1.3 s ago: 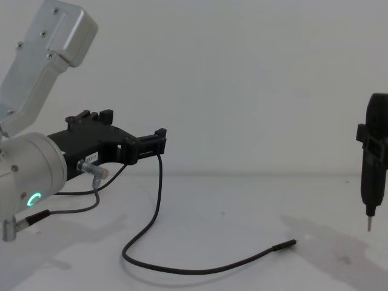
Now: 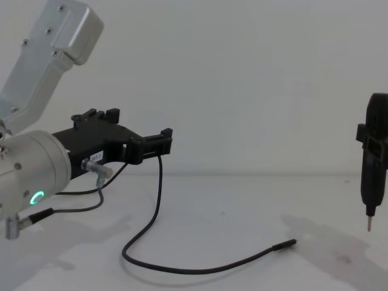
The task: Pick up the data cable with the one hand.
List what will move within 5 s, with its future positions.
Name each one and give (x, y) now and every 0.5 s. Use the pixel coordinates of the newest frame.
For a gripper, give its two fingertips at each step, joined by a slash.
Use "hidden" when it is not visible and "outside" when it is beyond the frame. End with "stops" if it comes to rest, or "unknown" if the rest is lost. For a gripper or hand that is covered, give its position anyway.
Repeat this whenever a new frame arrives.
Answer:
black data cable: (156, 213) (156, 213) (156, 213) (156, 213) (156, 213) (156, 213) (156, 213) (156, 213) (155, 213) (150, 209) (146, 204)
left gripper: (168, 139)/(115, 117) (187, 163)/(141, 130) (206, 187)/(168, 142) (220, 212)/(184, 161) (229, 236)/(193, 183) (235, 253)/(199, 201) (242, 267)/(206, 215) (246, 271)/(210, 222) (245, 269)/(212, 225) (237, 258)/(218, 234) (230, 247)/(224, 239)

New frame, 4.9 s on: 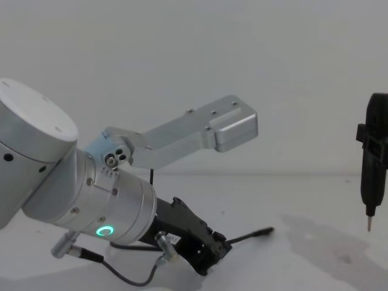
black data cable: (145, 204) (149, 202) (158, 193) (161, 190) (165, 187) stops
black voltage tester pen: (375, 155) (375, 153) (377, 112) (374, 93) (371, 75) (360, 72) (354, 72) (353, 71) (355, 70) (356, 72) (356, 73)
left gripper: (229, 248)/(223, 241) (232, 241)/(227, 234) (252, 210)/(246, 203) (256, 196)/(250, 189) (259, 181)/(253, 175) (261, 179)/(255, 172) stops
right gripper: (369, 144)/(360, 132) (370, 141)/(360, 130) (376, 95)/(365, 86) (375, 69)/(365, 62) (374, 44)/(365, 37) (359, 47)/(352, 40) (352, 49)/(346, 43) (351, 48)/(344, 42) (353, 46)/(345, 41) stops

